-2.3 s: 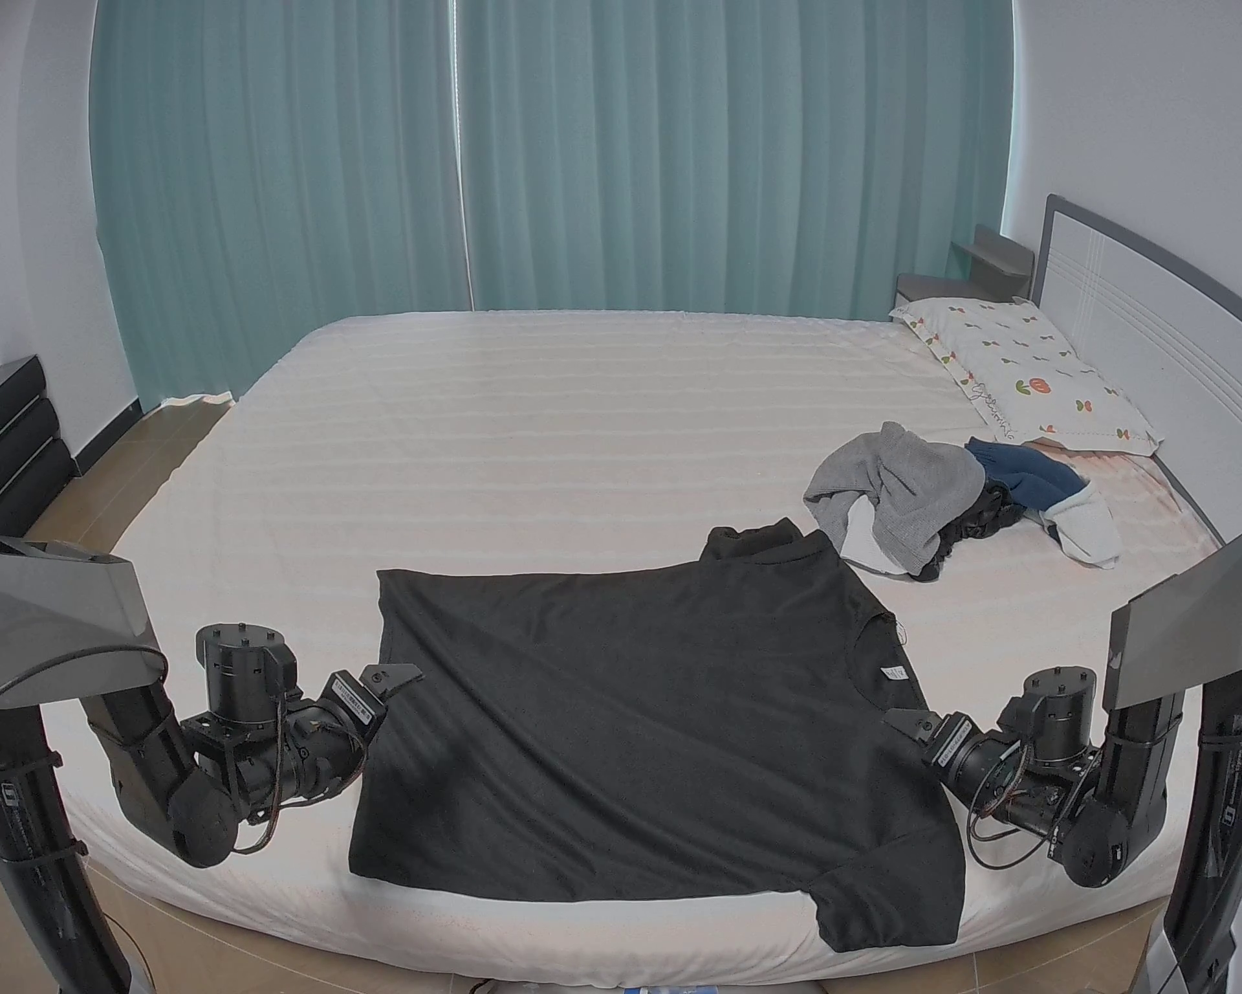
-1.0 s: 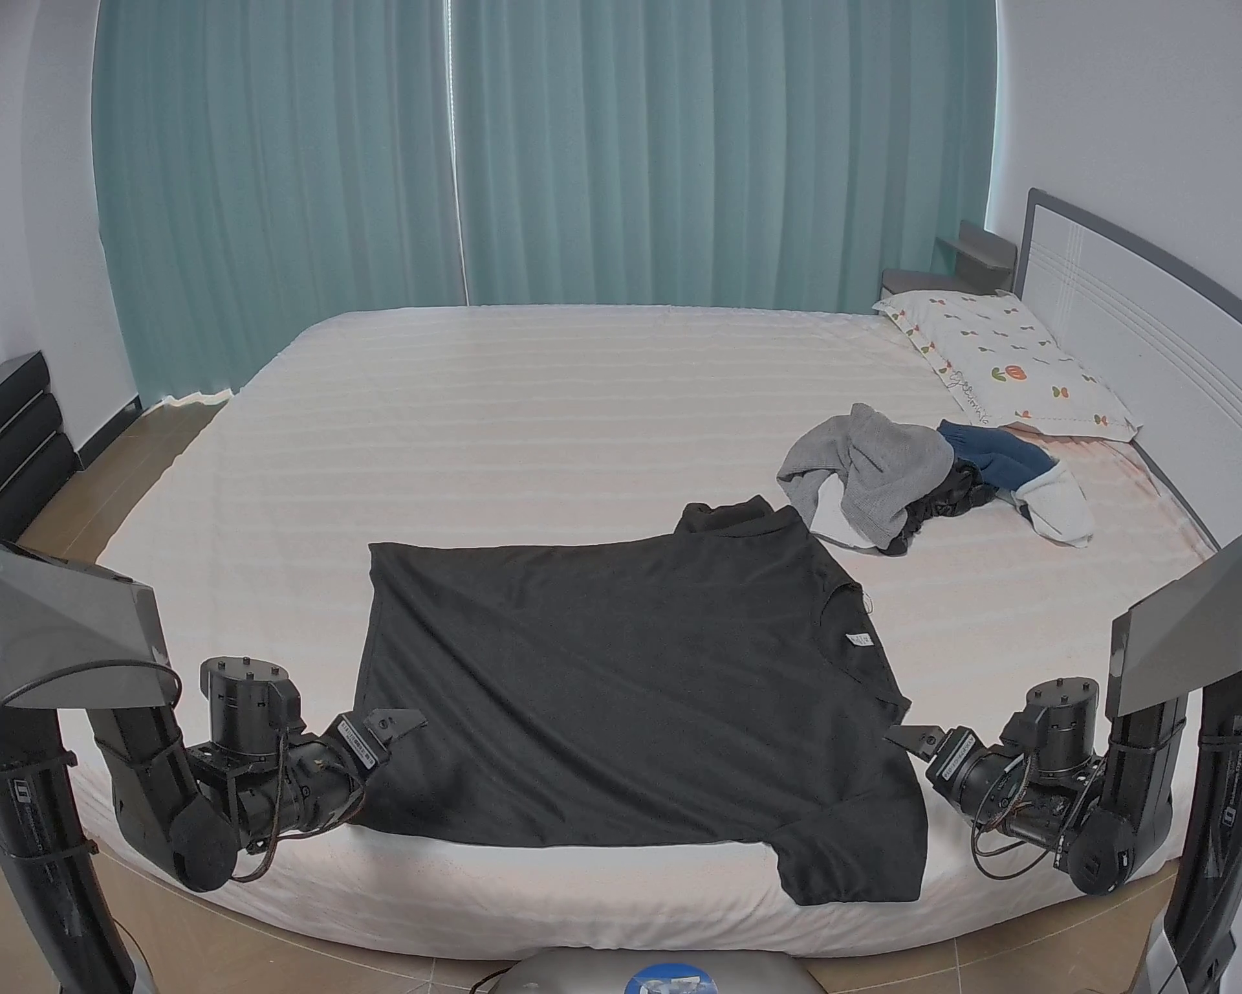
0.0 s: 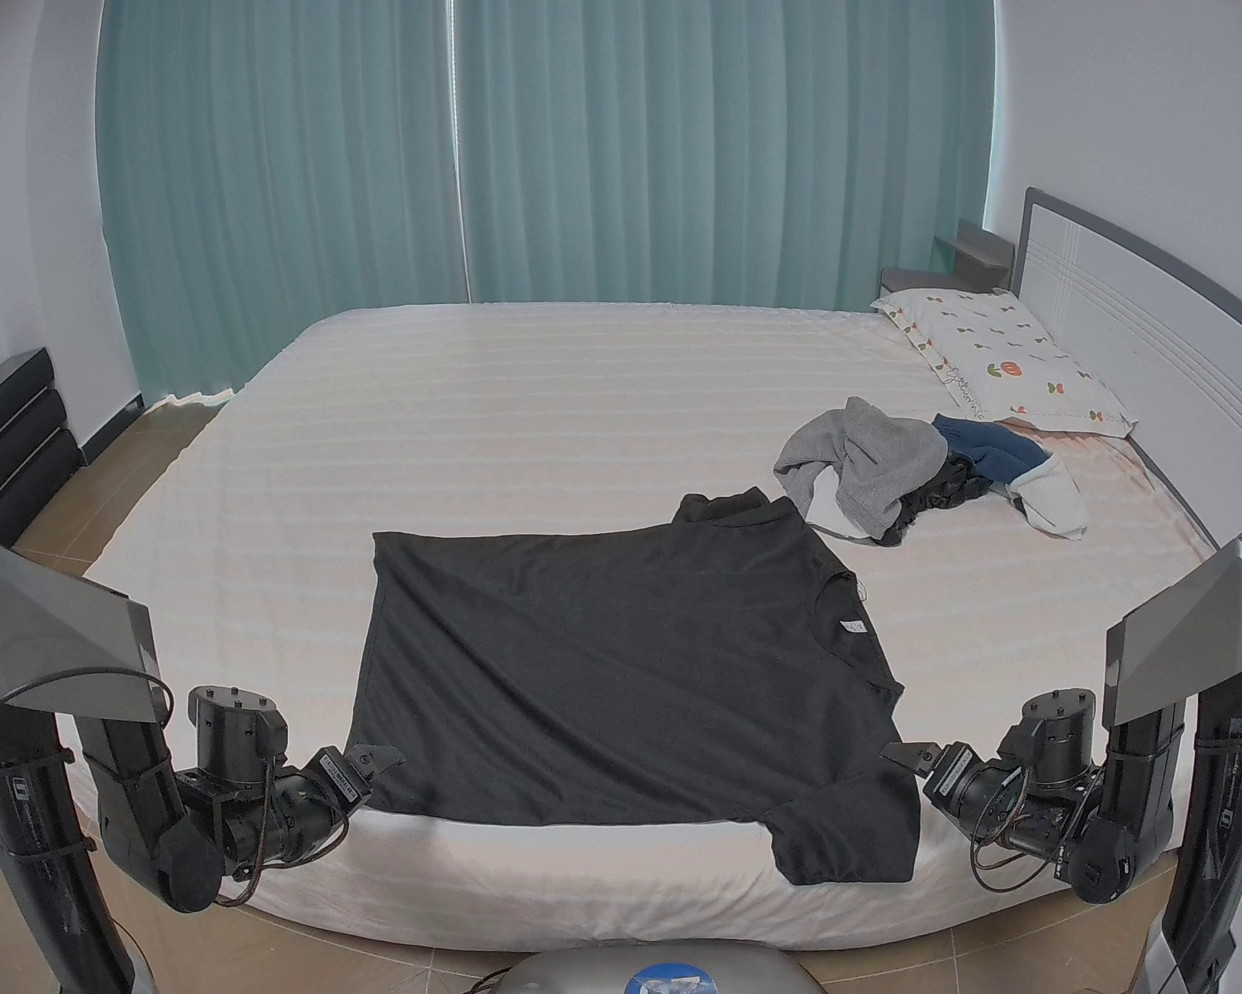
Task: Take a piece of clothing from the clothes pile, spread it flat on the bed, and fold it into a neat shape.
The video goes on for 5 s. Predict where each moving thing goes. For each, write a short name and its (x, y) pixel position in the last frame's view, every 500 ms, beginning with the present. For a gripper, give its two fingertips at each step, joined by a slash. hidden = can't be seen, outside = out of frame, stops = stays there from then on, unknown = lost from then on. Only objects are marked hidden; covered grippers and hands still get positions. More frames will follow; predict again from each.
robot's left gripper: (340, 813)/(396, 758) (344, 801)/(402, 749) (351, 794)/(355, 790) (312, 807)/(316, 805) (309, 818)/(312, 816) (311, 817)/(315, 814) (312, 821)/(316, 818) (311, 824)/(315, 822) stops
robot's right gripper: (890, 742)/(937, 791) (889, 746)/(936, 795) (889, 749)/(936, 797) (885, 774)/(937, 816) (874, 782)/(928, 823) (848, 806)/(906, 838) (887, 840)/(890, 842) (907, 861)/(911, 862) (879, 862)/(907, 866) (892, 765)/(949, 797) (877, 727)/(924, 763)

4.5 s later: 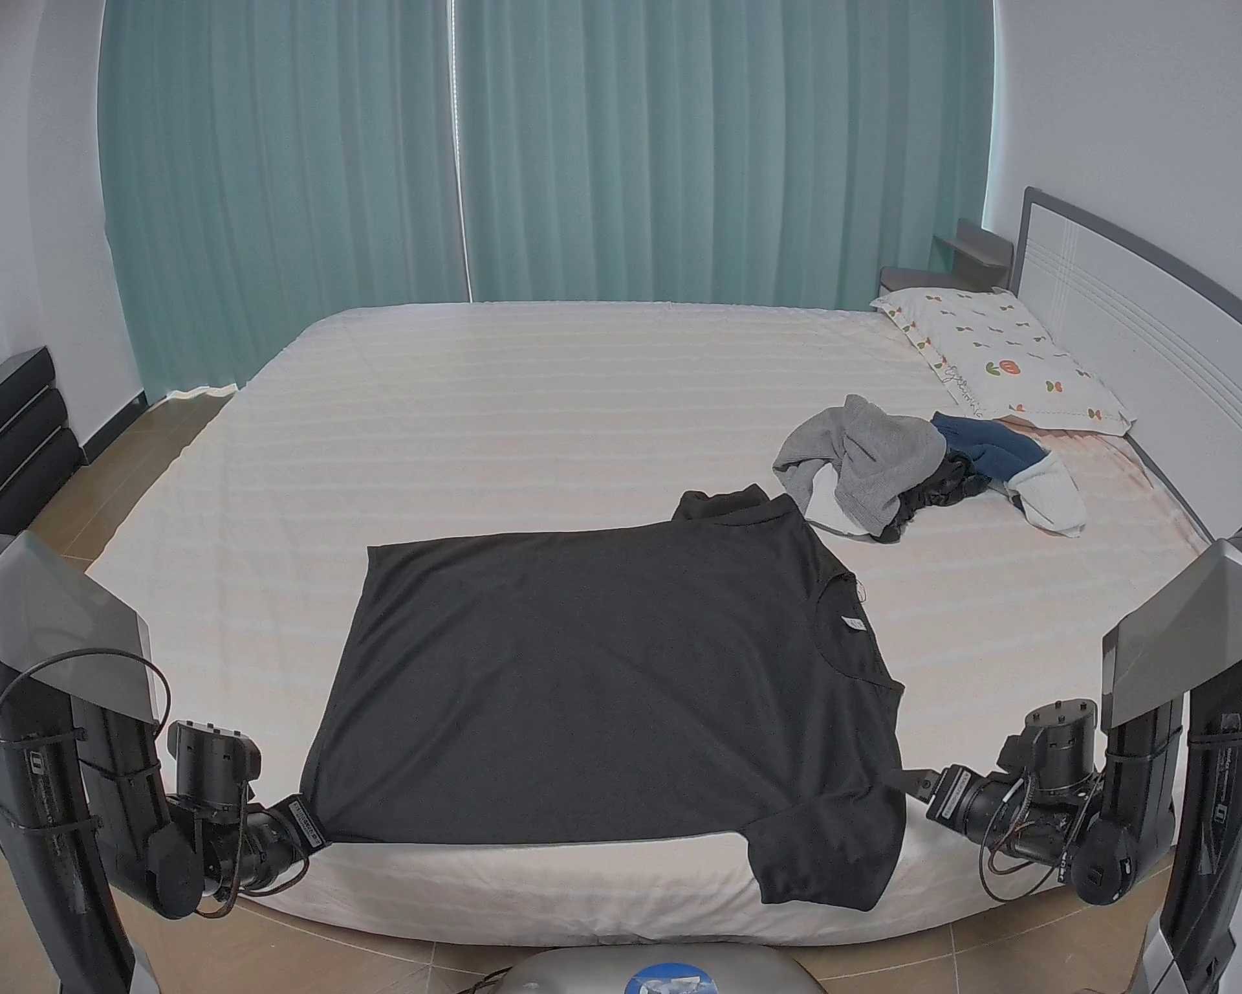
robot's left gripper: (310, 833)/(314, 831) (310, 832)/(314, 830) (310, 832)/(314, 830) (302, 826)/(306, 824) (303, 822)/(307, 820) (305, 812)/(309, 810) (304, 785)/(307, 782) stops
robot's right gripper: (892, 771)/(950, 802) (877, 724)/(926, 763) (928, 755)/(930, 758) (926, 759)/(932, 764) (888, 736)/(934, 776) (901, 726)/(904, 729) (889, 677)/(894, 682) (890, 662)/(933, 705) (855, 774)/(904, 804) (835, 763)/(885, 791) (875, 783)/(878, 784)

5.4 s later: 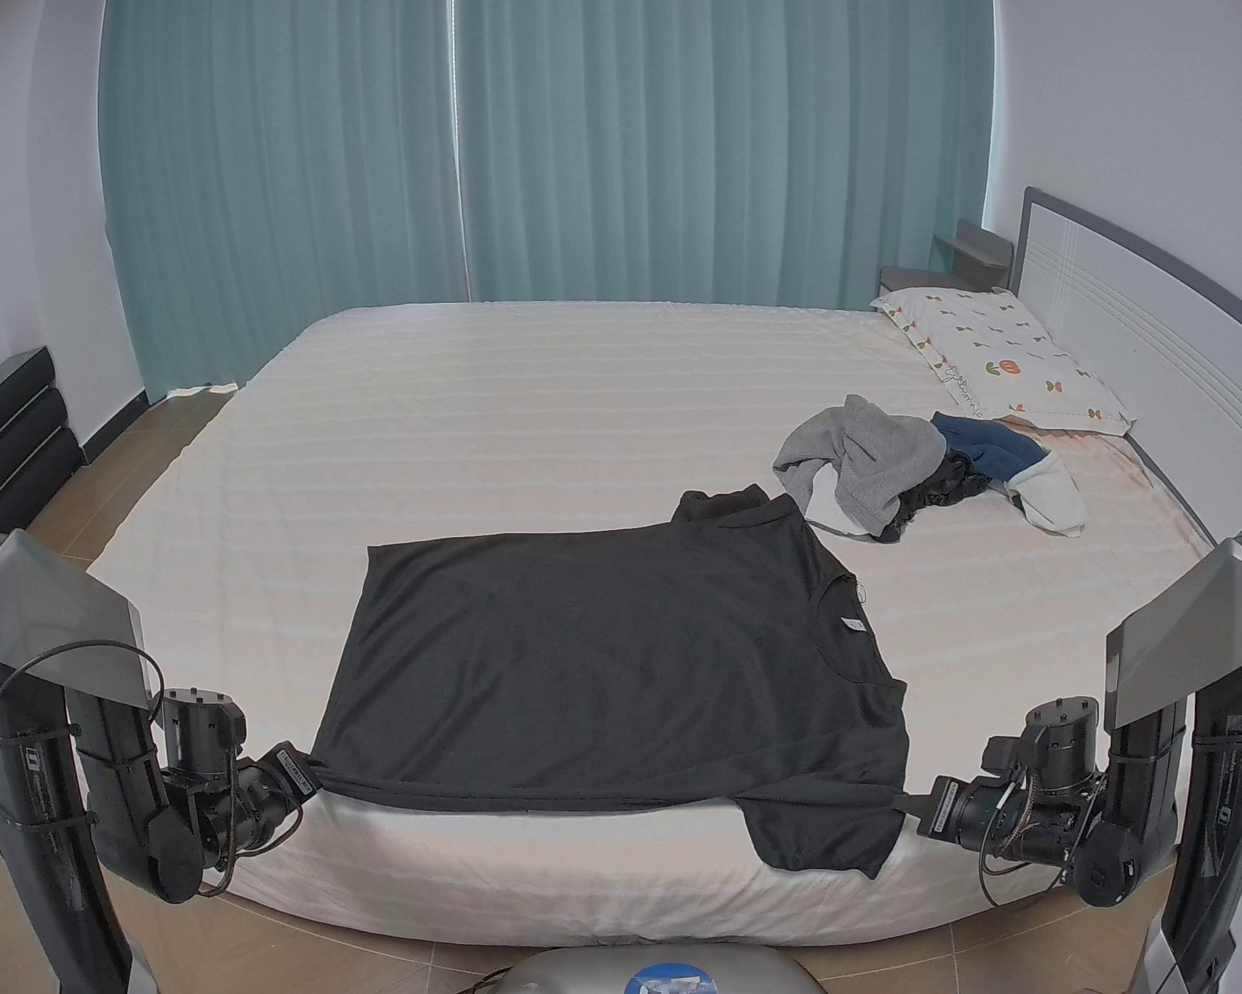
black T-shirt: (633, 678) (633, 687) (631, 699) (632, 721) (632, 742) (630, 740) (629, 699) stops
robot's left gripper: (302, 776)/(305, 773) (291, 801)/(295, 799) (290, 820)/(294, 819) (280, 860)/(284, 859) (274, 892)/(279, 892) (273, 873)/(278, 872) (276, 753)/(280, 750) (288, 737)/(292, 734) (304, 724)/(307, 721) (322, 711)/(325, 708) (306, 726)/(354, 670)
robot's right gripper: (898, 791)/(901, 792) (907, 826)/(911, 827) (929, 845)/(933, 846) (943, 873)/(947, 873) (955, 892)/(959, 892) (956, 868)/(960, 867) (952, 748)/(955, 749) (940, 708)/(943, 709) (915, 683)/(919, 684) (887, 679)/(891, 680) (860, 648)/(913, 685)

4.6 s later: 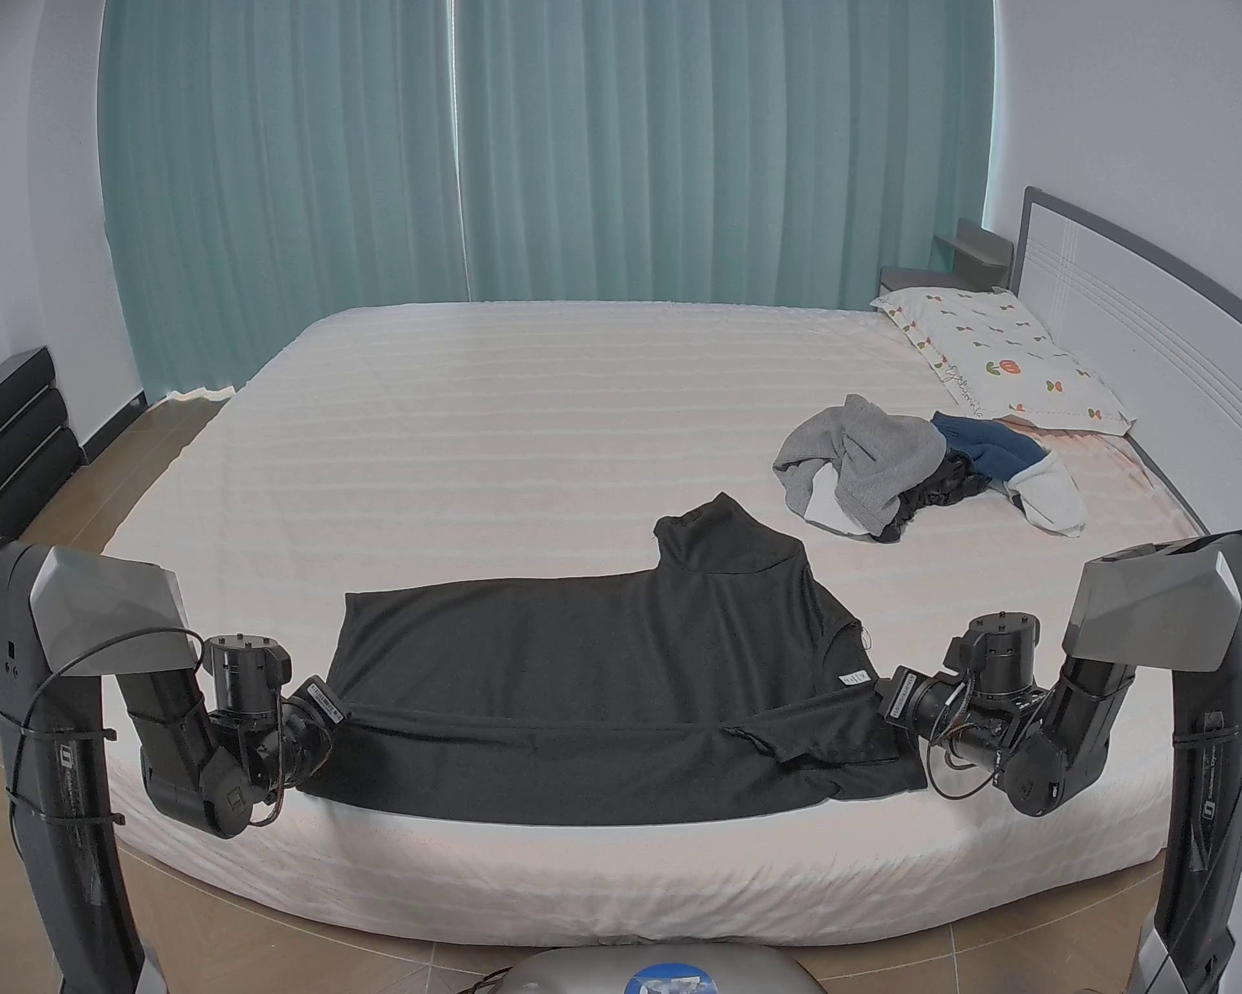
black T-shirt: (627, 691) (627, 691) (627, 691) (627, 700) (628, 708) stops
robot's left gripper: (324, 711)/(329, 705) (304, 727)/(352, 670) (299, 725)/(342, 662) (308, 751)/(349, 689) (314, 762)/(356, 701) stops
robot's right gripper: (884, 675)/(888, 677) (872, 641)/(924, 683) (908, 640)/(932, 708) (844, 705)/(883, 768) (823, 728)/(867, 788) (836, 754)/(850, 770) (846, 750)/(849, 753) (852, 737)/(855, 740) (832, 768)/(880, 800) (839, 716)/(899, 768) (832, 713)/(879, 768)

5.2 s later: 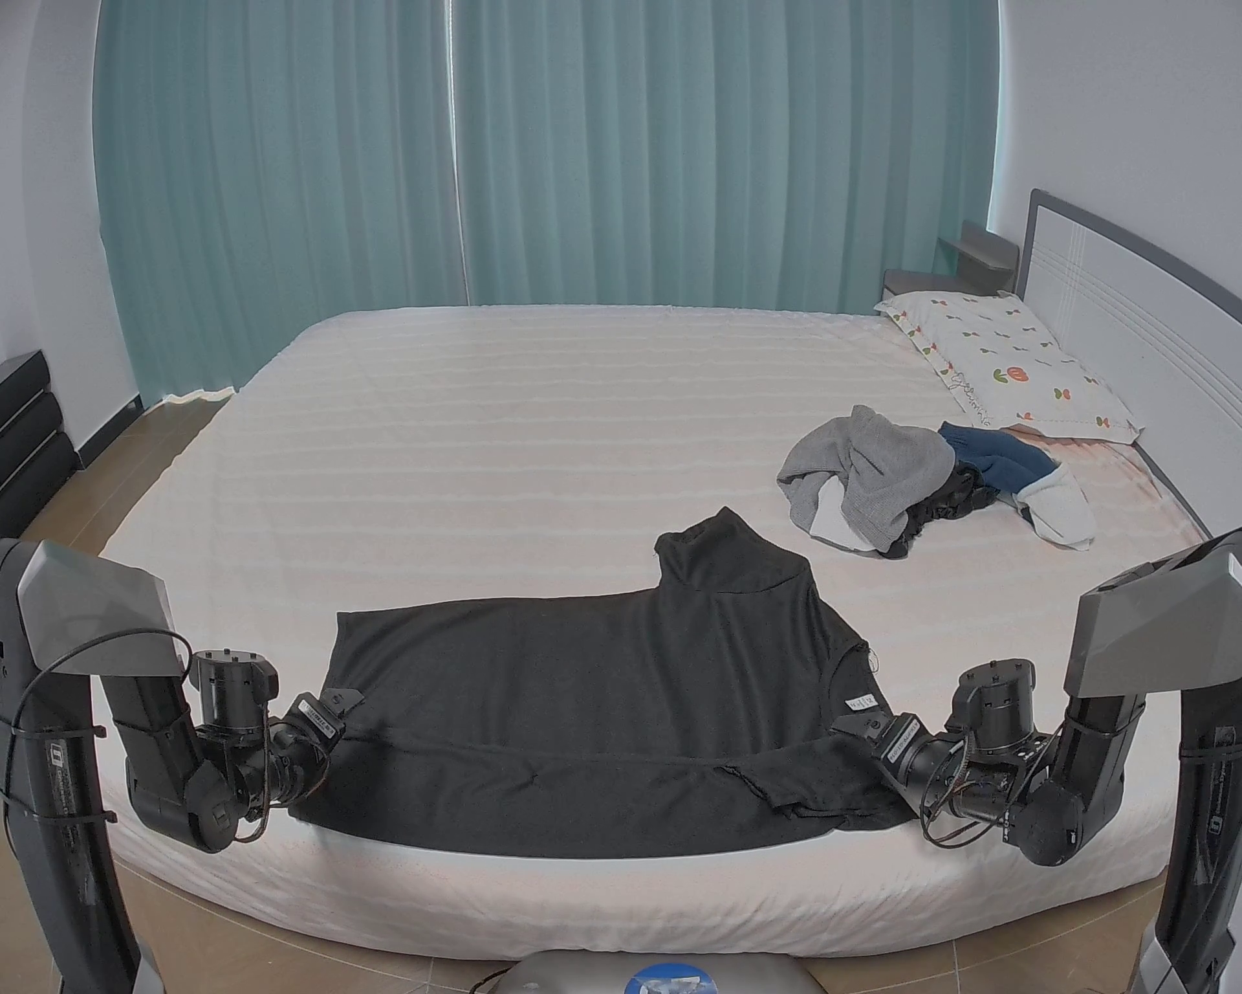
black T-shirt: (629, 716) (629, 716) (629, 716) (646, 719) (656, 721) stops
robot's left gripper: (316, 760)/(359, 700) (321, 763)/(366, 704) (304, 745)/(345, 683) (301, 741)/(341, 678) (327, 718)/(376, 664) (346, 715)/(406, 676) (344, 720)/(406, 681) (346, 722)/(392, 697) (345, 726)/(349, 724) (336, 730)/(340, 728) (340, 709)/(343, 706)
robot's right gripper: (842, 716)/(888, 771) (875, 662)/(900, 729) (883, 667)/(903, 738) (881, 669)/(902, 740) (875, 679)/(898, 746) (873, 683)/(898, 750) stops

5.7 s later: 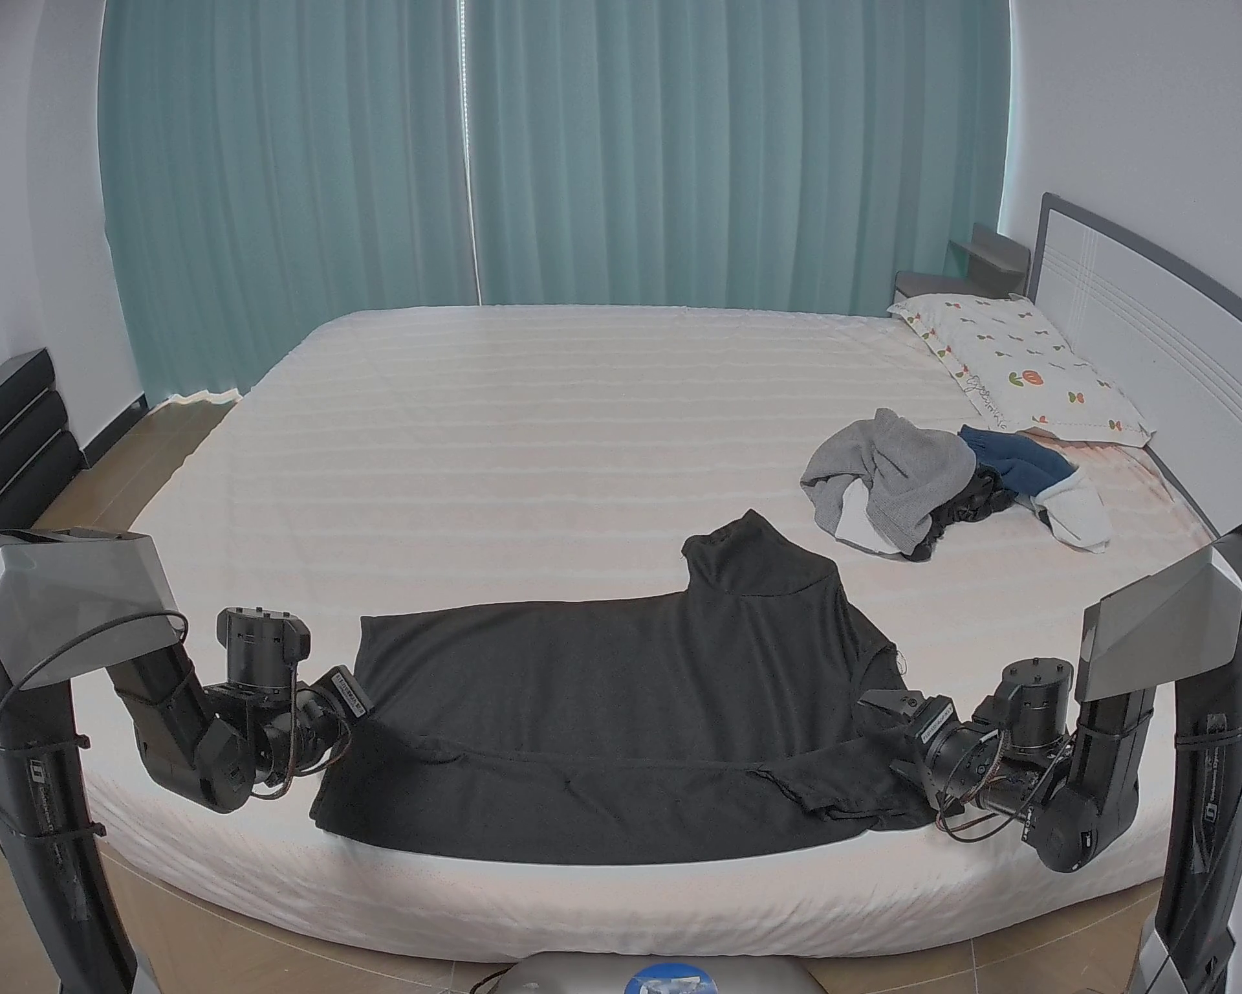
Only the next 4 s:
black T-shirt: (656, 722) (656, 723) (642, 728) (640, 728) (640, 728) (640, 728) (640, 728) (640, 732) (642, 753)
robot's left gripper: (352, 706)/(356, 703) (360, 703)/(363, 700) (350, 697)/(353, 694) (319, 717)/(322, 714) (322, 729)/(326, 727) (286, 723)/(348, 676) (287, 686)/(344, 631) (301, 684)/(357, 627) (307, 684)/(363, 628)
robot's right gripper: (868, 690)/(896, 755) (868, 691)/(895, 755) (868, 691)/(896, 755) (868, 691)/(896, 756) (868, 691)/(896, 756) (868, 691)/(895, 756) (868, 691)/(895, 755) (878, 670)/(902, 737) (888, 660)/(911, 728)

